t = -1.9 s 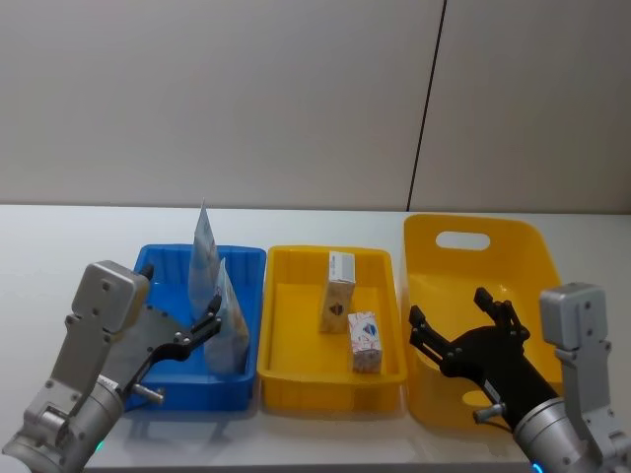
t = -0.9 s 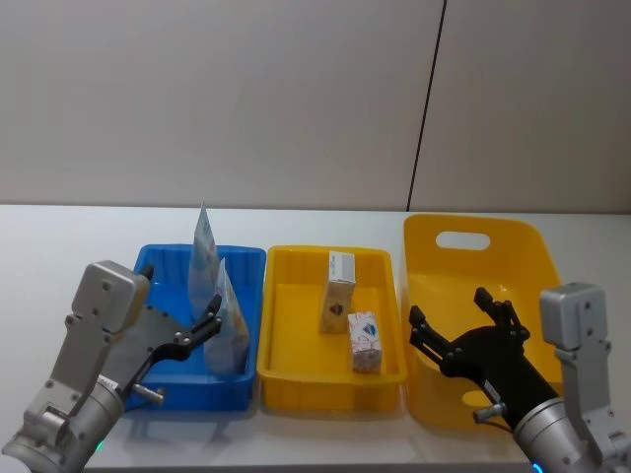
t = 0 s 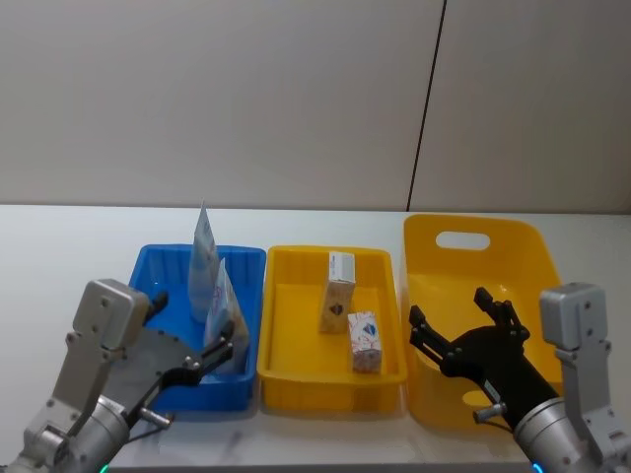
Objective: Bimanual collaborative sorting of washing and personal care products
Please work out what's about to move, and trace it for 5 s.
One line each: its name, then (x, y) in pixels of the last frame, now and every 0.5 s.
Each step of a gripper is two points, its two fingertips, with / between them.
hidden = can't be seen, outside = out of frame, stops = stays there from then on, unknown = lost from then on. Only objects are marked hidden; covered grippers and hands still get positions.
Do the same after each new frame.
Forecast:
robot's left gripper: (167, 295)/(229, 325) (179, 315)/(239, 344) (195, 280)/(251, 304) (223, 244)/(276, 264) (241, 234)/(292, 252) (246, 231)/(297, 248) (238, 237)/(291, 252) (229, 247)/(284, 260) (227, 261)/(284, 273) (211, 277)/(270, 286) (196, 297)/(256, 305)

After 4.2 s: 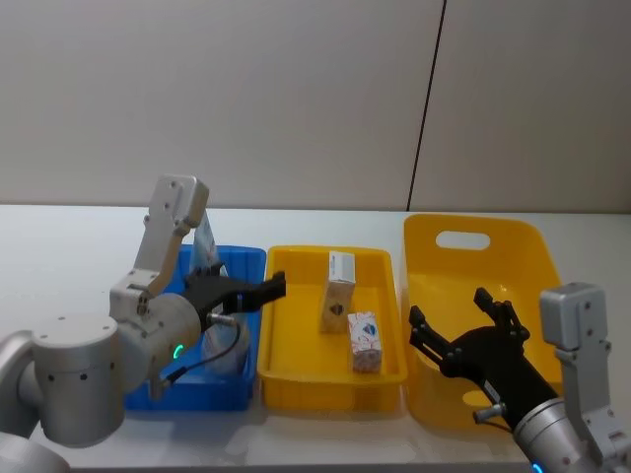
light blue stand-up pouch: (226, 323) (224, 323) (223, 323) (222, 323) (222, 323) (225, 322) (228, 320) (215, 304) (216, 283) (244, 260) (266, 245)
robot's left gripper: (223, 267)/(280, 278) (202, 285)/(261, 294) (194, 302)/(254, 310) (193, 307)/(253, 315) (199, 310)/(246, 316) (211, 312)/(234, 315) (212, 310)/(229, 312) (196, 275)/(209, 278) (193, 255)/(202, 258) (217, 230)/(226, 234) (254, 216)/(262, 221)

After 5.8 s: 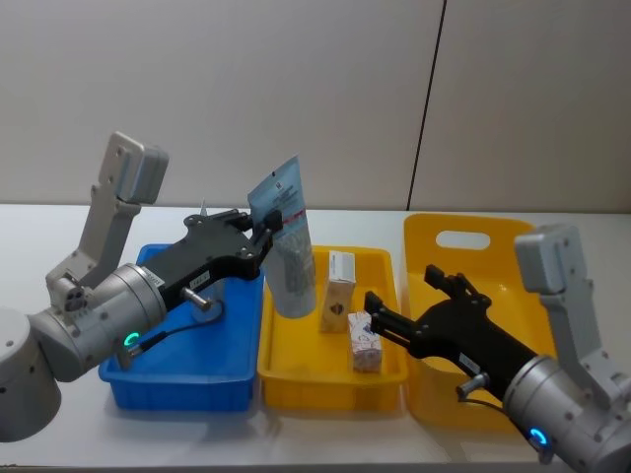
light blue stand-up pouch: (286, 237) (287, 237) (287, 237) (287, 237) (287, 237) (287, 236) (288, 235) (322, 219) (381, 194) (477, 173) (531, 193)
robot's left gripper: (269, 212)/(277, 217) (271, 211)/(279, 216) (272, 211)/(279, 216) (272, 211)/(279, 216) (272, 211)/(279, 216) (271, 211)/(279, 216) (271, 210)/(282, 217) (261, 201)/(298, 223) (252, 197)/(305, 229) stops
robot's right gripper: (367, 296)/(426, 268) (330, 294)/(389, 260) (295, 283)/(354, 249) (269, 273)/(328, 241) (261, 266)/(314, 239) (270, 258)/(297, 244) (276, 256)/(292, 247) (300, 243)/(312, 238) (360, 206)/(373, 202) (468, 176)/(481, 174) (517, 205)/(530, 204)

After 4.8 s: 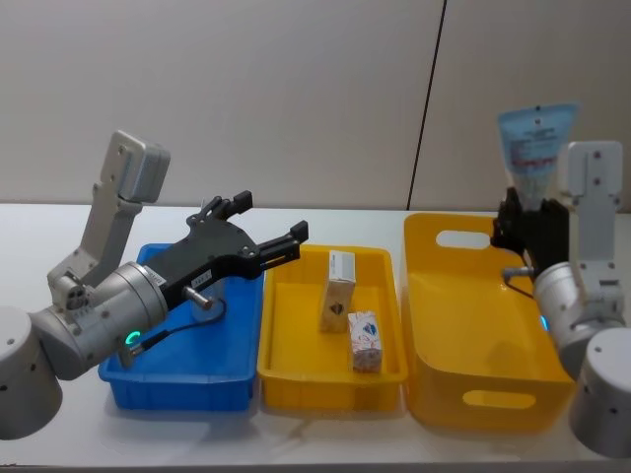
light blue stand-up pouch: (533, 176) (528, 219) (525, 257) (524, 290) (521, 306) (517, 317) stops
robot's left gripper: (252, 197)/(305, 229) (252, 197)/(305, 229) (252, 197)/(305, 229) (252, 197)/(305, 229) (252, 197)/(305, 229) (252, 197)/(305, 229) (252, 197)/(305, 229) (252, 197)/(305, 229) (228, 217)/(284, 248) (186, 246)/(246, 278) (155, 267)/(219, 299)
robot's right gripper: (513, 188)/(526, 187) (512, 232)/(524, 230) (519, 267)/(531, 265) (508, 278)/(547, 271) (497, 284)/(562, 273) (497, 285)/(562, 274) (494, 262)/(561, 252) (490, 226)/(559, 219) (463, 250)/(530, 239) (421, 298)/(485, 280) (413, 308)/(477, 289)

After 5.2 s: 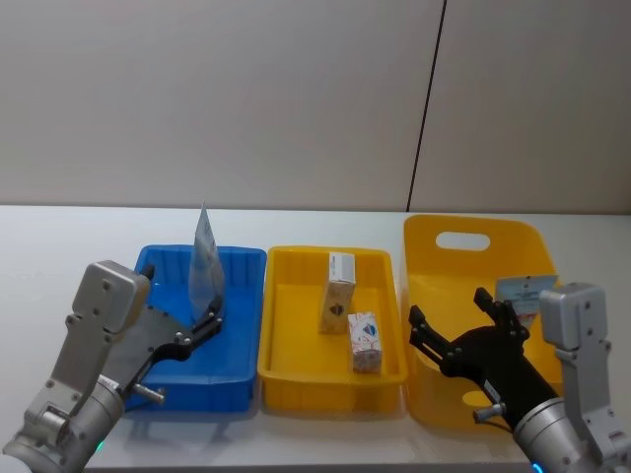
robot's right gripper: (413, 308)/(477, 289) (411, 308)/(475, 289) (379, 301)/(442, 281) (347, 305)/(409, 283) (337, 325)/(398, 303) (336, 345)/(395, 322) (335, 353)/(393, 330) (333, 341)/(392, 318) (331, 320)/(393, 299) (327, 325)/(388, 304) (320, 330)/(379, 309)

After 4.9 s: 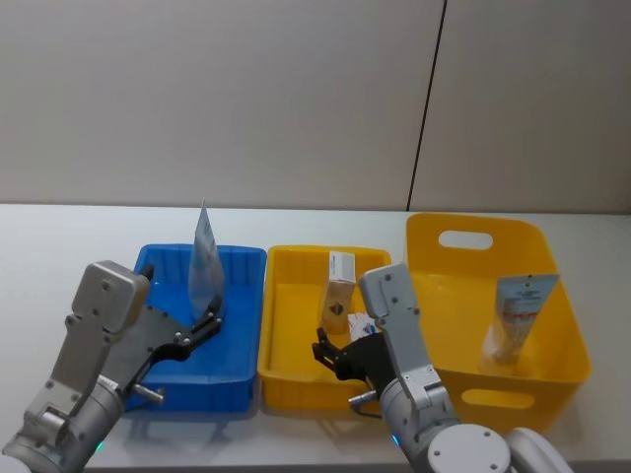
pink and white soap box: (365, 342) (365, 342) (365, 342) (365, 342) (360, 343) (357, 316) (354, 289) (385, 230) (452, 215) (472, 244) (478, 277)
robot's right gripper: (321, 330)/(380, 308) (320, 335)/(379, 314) (323, 342)/(382, 322) (329, 350)/(386, 330) (343, 347)/(374, 336) (349, 342)/(369, 336) (345, 292)/(365, 288) (383, 210)/(404, 209) (456, 193)/(477, 195) (471, 234)/(492, 233) (476, 269)/(496, 266)

